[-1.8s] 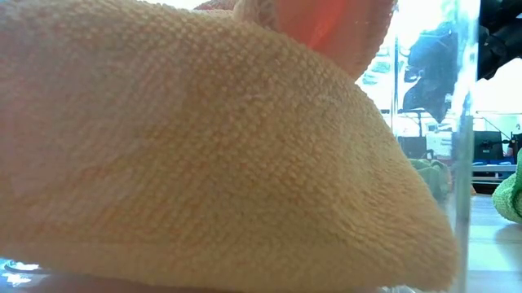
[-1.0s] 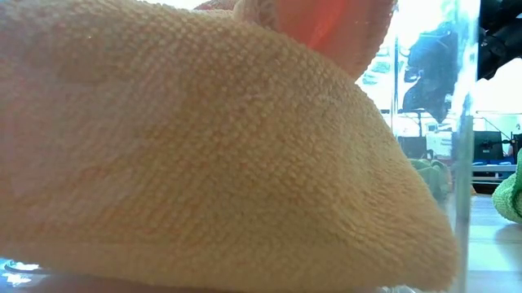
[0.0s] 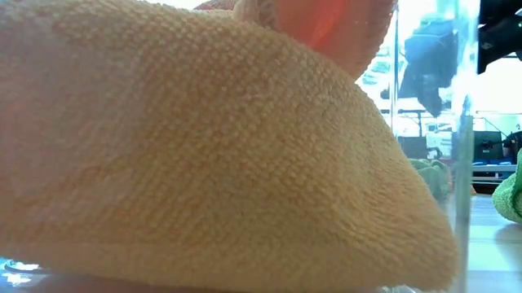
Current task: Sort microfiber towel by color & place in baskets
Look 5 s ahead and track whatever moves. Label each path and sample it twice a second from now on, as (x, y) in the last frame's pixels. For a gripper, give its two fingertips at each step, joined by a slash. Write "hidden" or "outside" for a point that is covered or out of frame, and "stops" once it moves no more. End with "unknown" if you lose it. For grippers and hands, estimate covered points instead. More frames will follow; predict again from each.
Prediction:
orange microfiber towel: hidden hidden hidden hidden hidden hidden (186, 2) (186, 4) (187, 6) (175, 8) (154, 12)
black robot gripper: (434, 117)/(439, 116) (415, 121)/(422, 119) (384, 124)/(393, 121) (399, 133)/(409, 130) (398, 140)/(408, 137) outside outside outside outside outside outside

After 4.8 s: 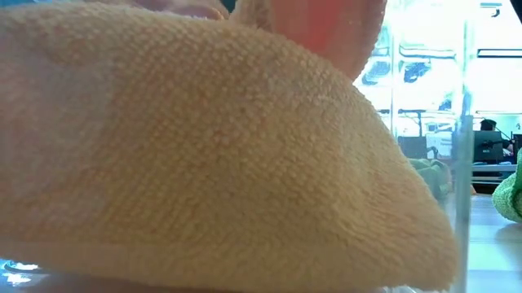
orange microfiber towel: (163, 10) (139, 17) stops
black robot gripper: outside outside outside outside outside outside (405, 68)/(413, 65) (417, 99)/(425, 96) (429, 136)/(437, 133) (426, 160)/(438, 159) (420, 173)/(436, 173)

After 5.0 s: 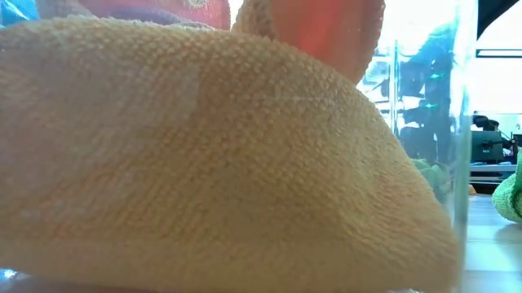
orange microfiber towel: (445, 184) (452, 165) (459, 145) (455, 154) (447, 170) (445, 177) stops
green microfiber towel: (426, 176) (427, 151) (429, 127) (409, 112) (384, 99) (362, 95) hidden hidden hidden hidden (235, 10)
black robot gripper: (420, 173)/(436, 173) (416, 133)/(429, 133) (411, 93)/(421, 92) (396, 74)/(405, 73) (379, 59)/(387, 59) (357, 53)/(365, 53) outside outside outside outside outside

